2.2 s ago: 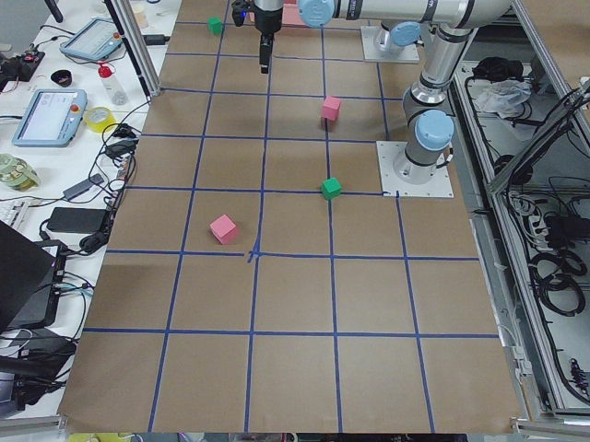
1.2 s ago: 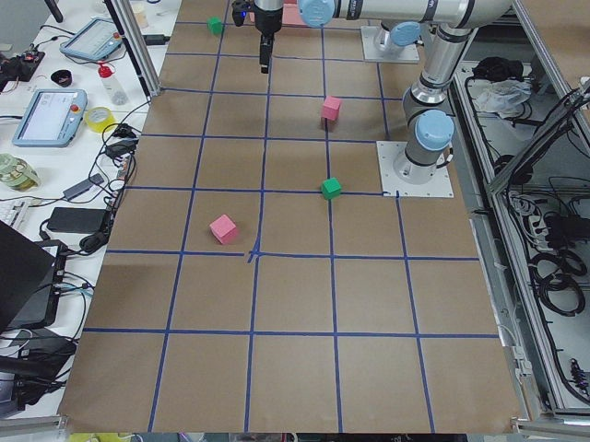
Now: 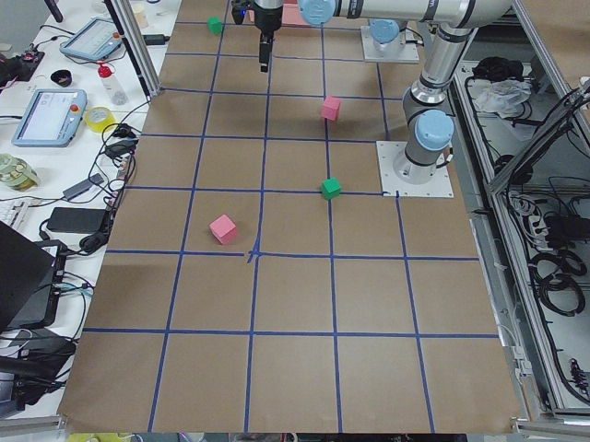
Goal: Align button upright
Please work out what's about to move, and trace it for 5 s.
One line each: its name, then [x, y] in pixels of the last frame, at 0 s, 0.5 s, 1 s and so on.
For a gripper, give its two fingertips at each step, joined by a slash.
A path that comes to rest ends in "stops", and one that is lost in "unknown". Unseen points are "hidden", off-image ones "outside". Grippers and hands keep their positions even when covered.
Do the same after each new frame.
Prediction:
robot's right gripper: outside outside outside [282, 5]/outside [282, 6]/outside [282, 7]/outside [281, 10]/[283, 2] [281, 13]/[284, 4] [283, 13]/[284, 7] [283, 12]/[284, 7] outside

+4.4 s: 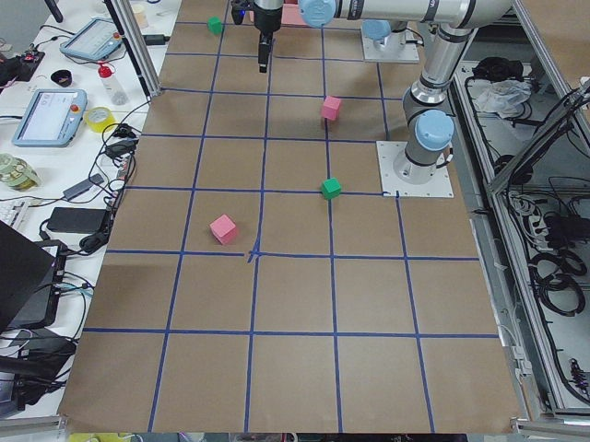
yellow-capped push button: hidden hidden hidden hidden hidden hidden [262, 82] [266, 87] [270, 92] stops
robot's right gripper: [283, 12]/[284, 8] [280, 2]/outside outside outside [257, 30]/[258, 25] [259, 69]/[261, 64] [261, 89]/[263, 84] [268, 98]/[269, 93] [271, 98]/[272, 92] [269, 84]/[272, 73] [270, 33]/[271, 22]

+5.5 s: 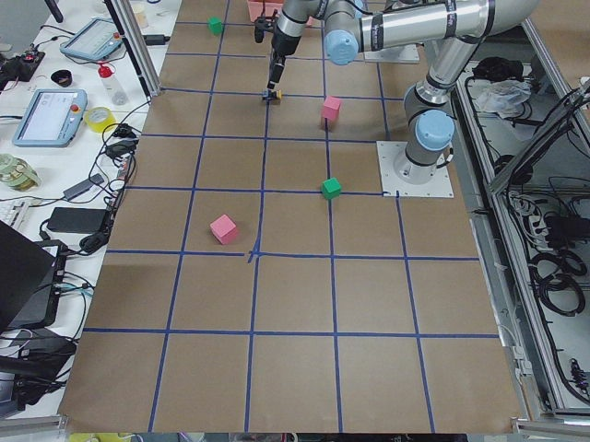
yellow-capped push button: [272, 95] [272, 95] [271, 95] [271, 95] [271, 95] [271, 95] [268, 91] [264, 88] [261, 85] hidden hidden
robot's left gripper: [270, 90]/[272, 73] [276, 96]/[279, 80] [276, 98]/[279, 82] [278, 102]/[279, 85] [276, 101]/[277, 85] [274, 105]/[276, 90] [274, 104]/[275, 92] [272, 98]/[273, 93] [265, 91]/[265, 86] [263, 88]/[263, 82] [274, 80]/[270, 74]

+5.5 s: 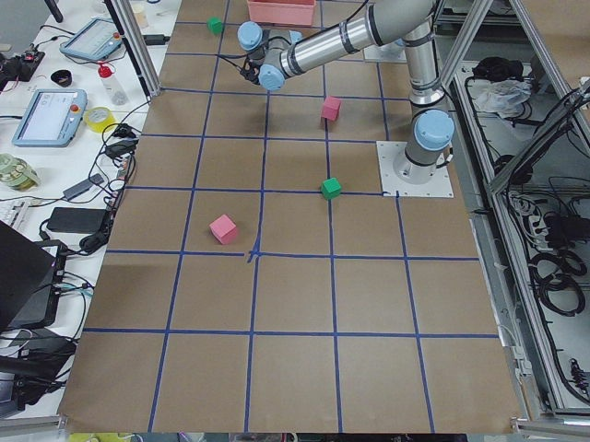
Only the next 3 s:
robot's left gripper: [275, 79]/[269, 75] [276, 83]/[269, 80] [276, 87]/[266, 82] [270, 86]/[253, 74] [268, 87]/[261, 70] [268, 79]/[267, 62] [268, 59]/[269, 41]

